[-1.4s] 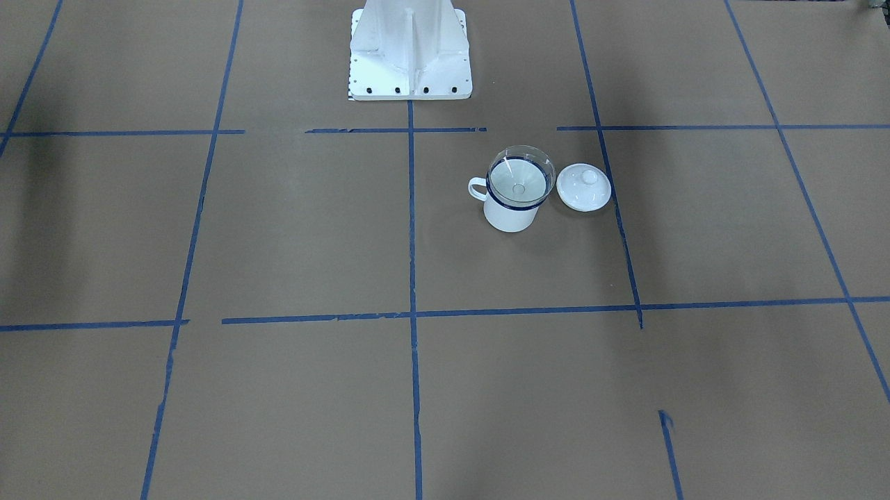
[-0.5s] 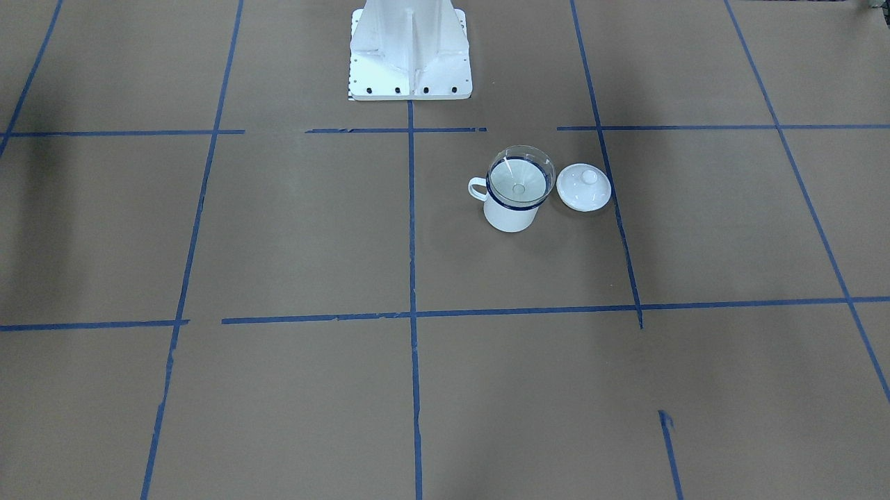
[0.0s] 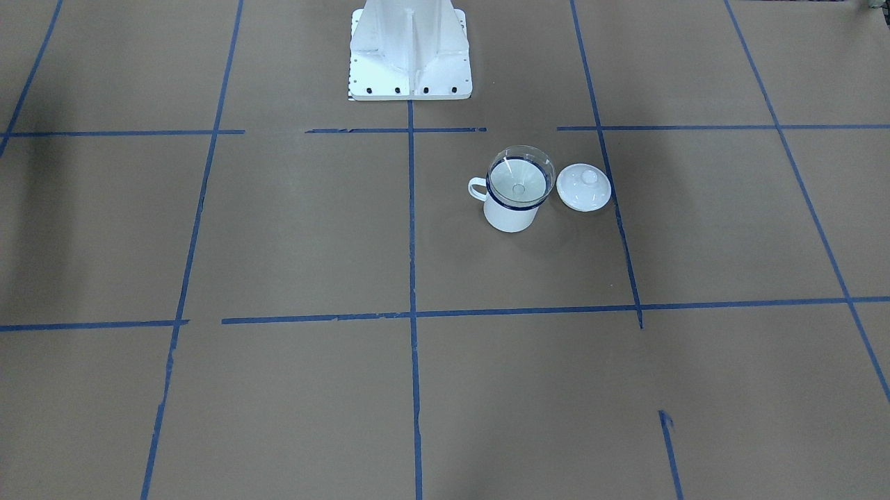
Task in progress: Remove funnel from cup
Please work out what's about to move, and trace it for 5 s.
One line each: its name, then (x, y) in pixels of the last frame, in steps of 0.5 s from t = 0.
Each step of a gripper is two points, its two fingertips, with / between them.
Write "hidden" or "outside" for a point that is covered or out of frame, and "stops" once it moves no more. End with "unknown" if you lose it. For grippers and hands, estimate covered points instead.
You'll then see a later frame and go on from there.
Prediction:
clear plastic funnel: (520, 179) (520, 179) (520, 179) (520, 179) (520, 179) (520, 179) (520, 181) (521, 189) (517, 204) (514, 219) (540, 304)
robot's left gripper: outside outside (869, 215)/(802, 194) (716, 205)/(658, 191) (581, 183)/(527, 179) (523, 184)/(475, 185) (510, 187)/(472, 189) (495, 182)/(493, 182) (501, 147)/(498, 147) (492, 189)/(490, 189) (531, 310)/(530, 311)

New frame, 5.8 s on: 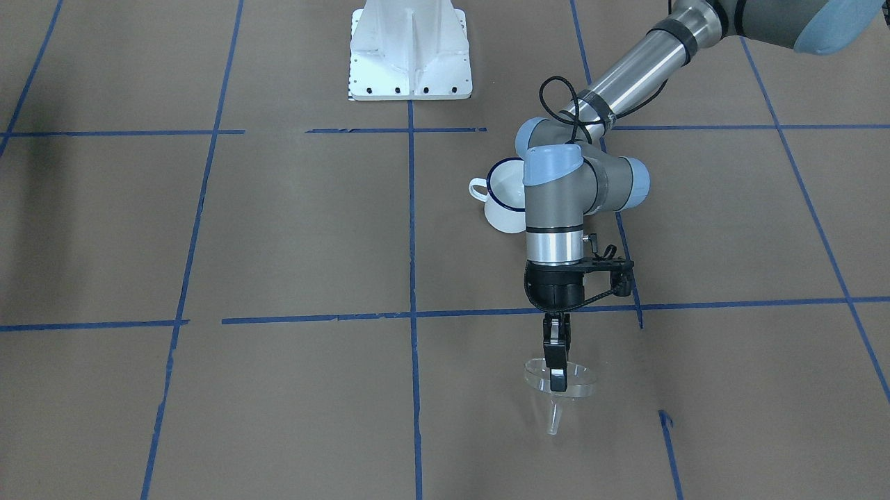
robot's left gripper: (559, 389)/(559, 391) (564, 383)/(558, 397) (573, 334)/(545, 350) (620, 232)/(572, 236) (662, 173)/(607, 171) (632, 176)/(583, 172) (622, 182)/(577, 177) (609, 174)/(565, 170) (607, 175)/(565, 172) (607, 177)/(567, 174) (599, 179)/(574, 178)

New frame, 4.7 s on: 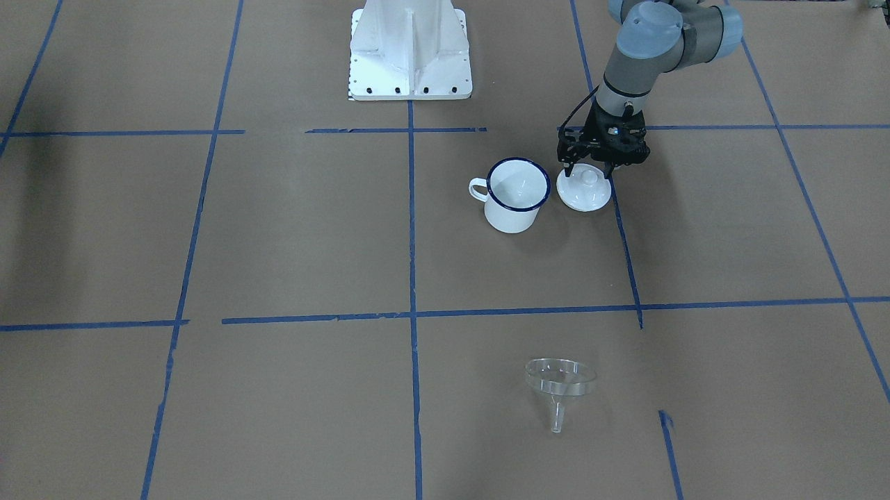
robot's left gripper: (605, 178)/(568, 175) (598, 181)/(577, 179) (607, 184)/(582, 183) (612, 187)/(581, 186) (607, 192)/(577, 191) (603, 192)/(582, 191) (606, 190)/(581, 189) (603, 190)/(584, 190) (594, 189)/(594, 189) (607, 188)/(588, 188) (619, 181)/(583, 182)

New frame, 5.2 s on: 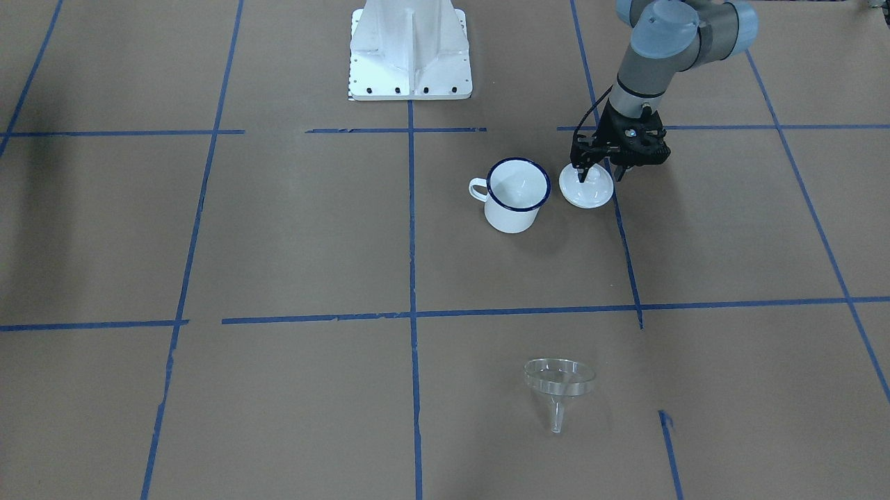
white round lid with knob: (587, 185) (588, 180) (590, 174) (589, 146) (565, 157) (542, 168) (519, 179) stops
robot's left gripper: (617, 180)/(582, 181) (604, 180)/(585, 180) (607, 167)/(590, 167) (607, 140)/(588, 140) (557, 161)/(538, 162) (547, 171)/(527, 173) (534, 172)/(516, 173) (536, 173)/(518, 174) (536, 176)/(518, 177) (548, 172)/(508, 175) (624, 186)/(566, 182)

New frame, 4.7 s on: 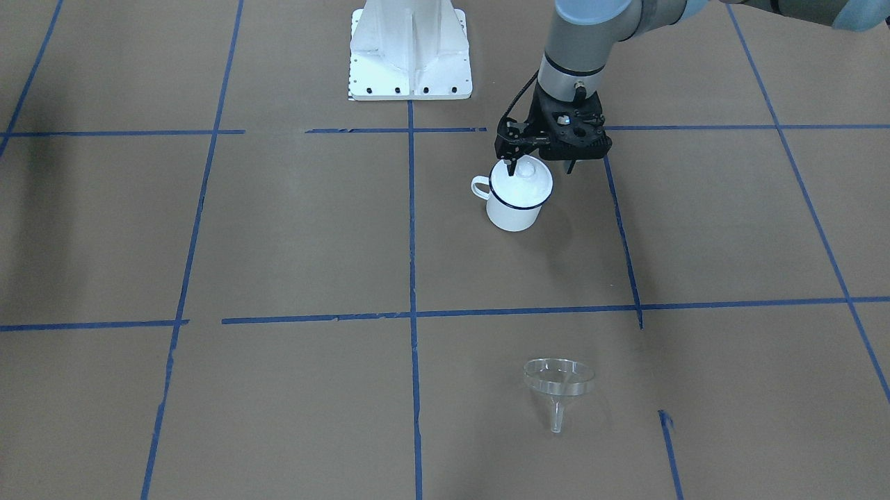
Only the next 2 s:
robot's left gripper: (566, 172)/(514, 174) (730, 197)/(666, 184) outside/(879, 170) outside outside

